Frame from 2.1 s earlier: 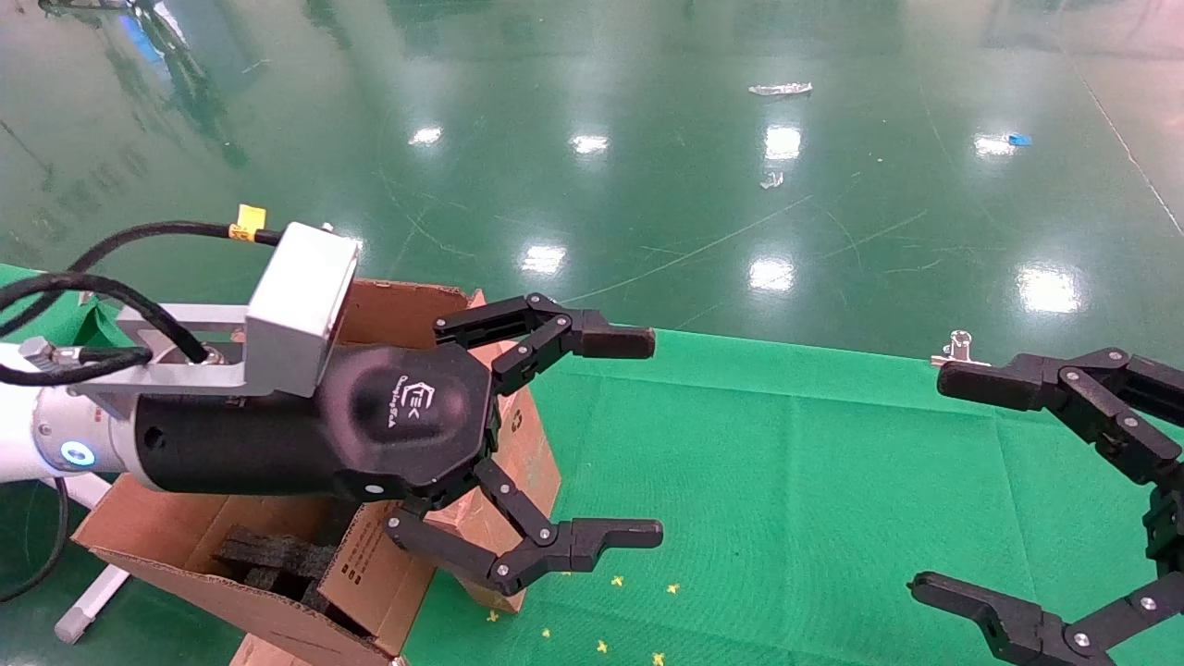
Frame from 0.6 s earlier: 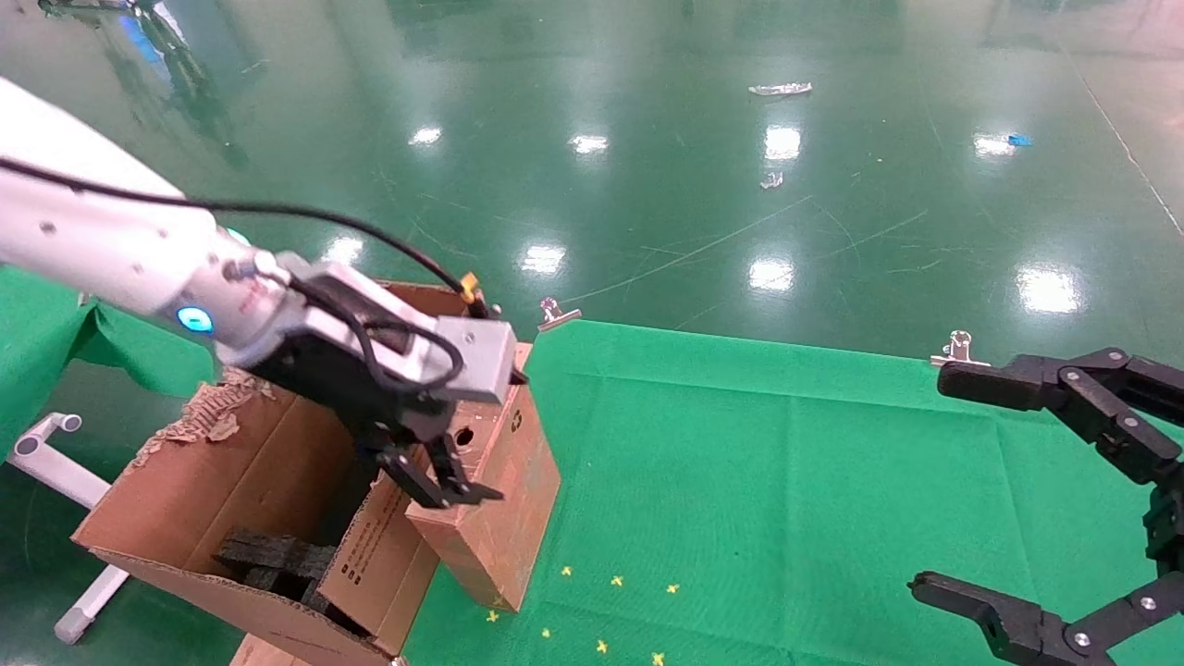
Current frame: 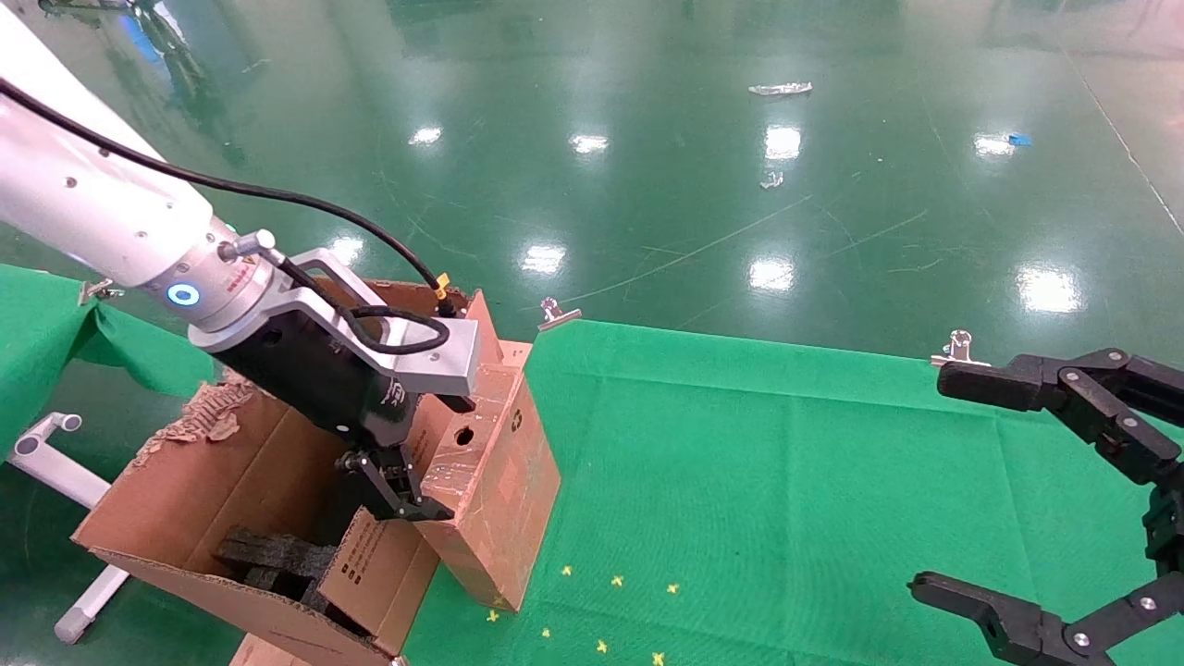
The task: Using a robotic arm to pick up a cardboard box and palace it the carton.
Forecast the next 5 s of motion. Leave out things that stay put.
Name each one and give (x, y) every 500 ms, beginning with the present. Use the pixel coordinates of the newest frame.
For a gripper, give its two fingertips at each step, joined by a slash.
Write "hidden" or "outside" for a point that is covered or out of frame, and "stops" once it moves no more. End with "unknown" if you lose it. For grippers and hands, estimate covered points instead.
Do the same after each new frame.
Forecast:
small brown cardboard box: (485, 481) (485, 481) (485, 481) (485, 481) (484, 481) (481, 481) (481, 482) (498, 391) (468, 278) (343, 350) (218, 422)
left gripper: (472, 405)/(451, 514) (468, 401)/(461, 501) (445, 428)/(482, 485) (422, 456)/(503, 469) (415, 475)/(514, 464) (431, 485)/(508, 477) (446, 489)/(503, 482) (451, 402)/(491, 393) (402, 299)/(434, 289) (293, 359)/(321, 350) (183, 418)/(207, 411)
right gripper: (940, 379)/(912, 586) (940, 379)/(912, 586) (940, 379)/(912, 586) (940, 379)/(912, 586) (936, 381)/(909, 581) (927, 387)/(900, 566) (912, 404)/(889, 535) (894, 435)/(882, 491) (891, 449)/(884, 476) (893, 438)/(882, 488) (895, 427)/(881, 499)

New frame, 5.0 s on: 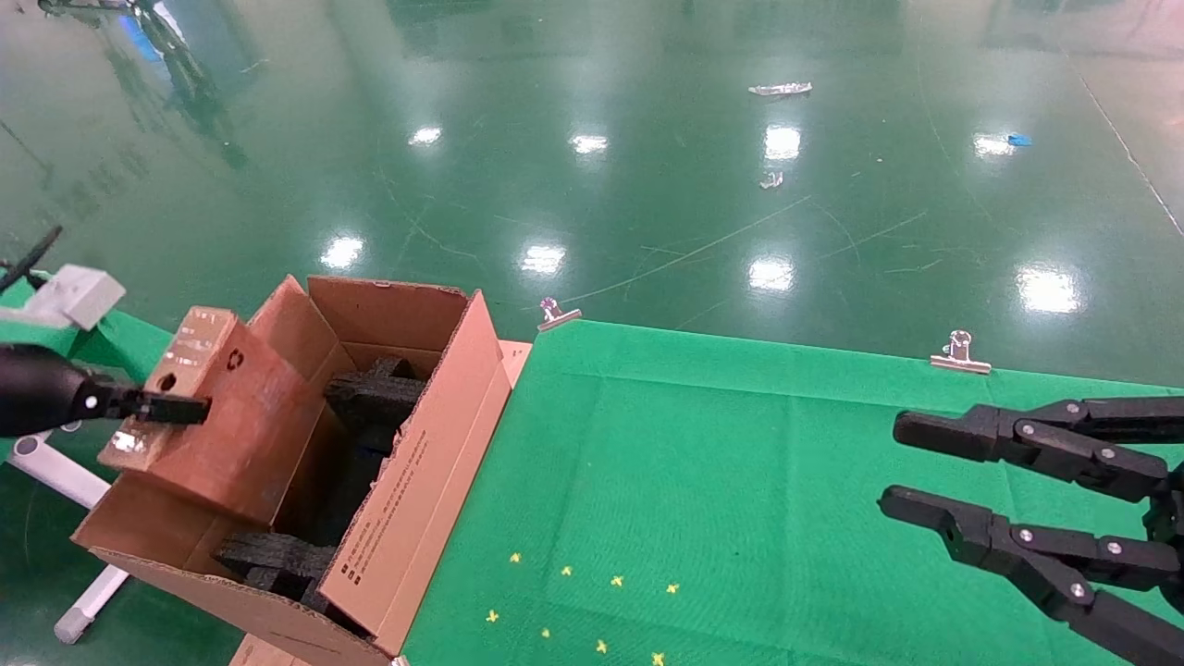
small brown cardboard box: (218, 422) (226, 440) (249, 453) (266, 471) (278, 478) (283, 466) (300, 476) (317, 486) stops
left gripper: (183, 418)/(207, 411) (192, 438)/(218, 433) (222, 454)/(251, 448) (249, 479)/(279, 476) (265, 485)/(297, 482) (265, 457)/(298, 453) (241, 363)/(290, 375) (217, 269)/(283, 297) (303, 254)/(360, 292) (441, 278)/(487, 332) (553, 297)/(587, 378)
right gripper: (895, 427)/(881, 499) (918, 392)/(892, 553) (935, 381)/(907, 579) stops

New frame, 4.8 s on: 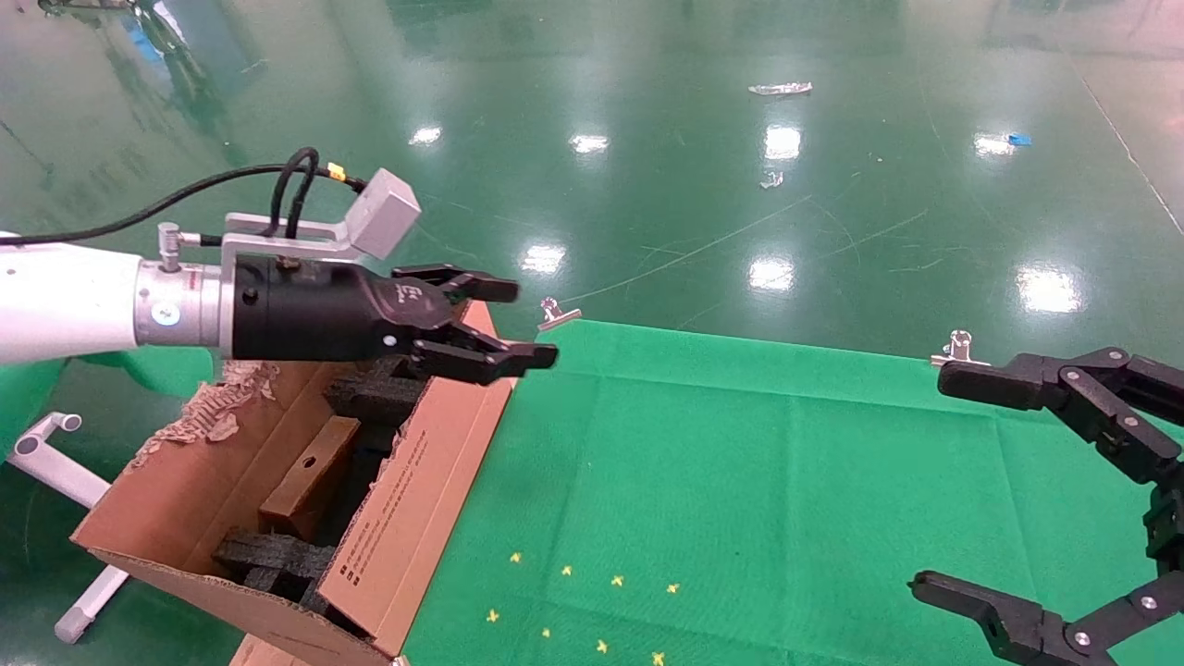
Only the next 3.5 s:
left gripper: (518, 290)/(557, 355) (605, 307)/(633, 413) (655, 346)/(662, 544) (655, 345)/(662, 539) stops

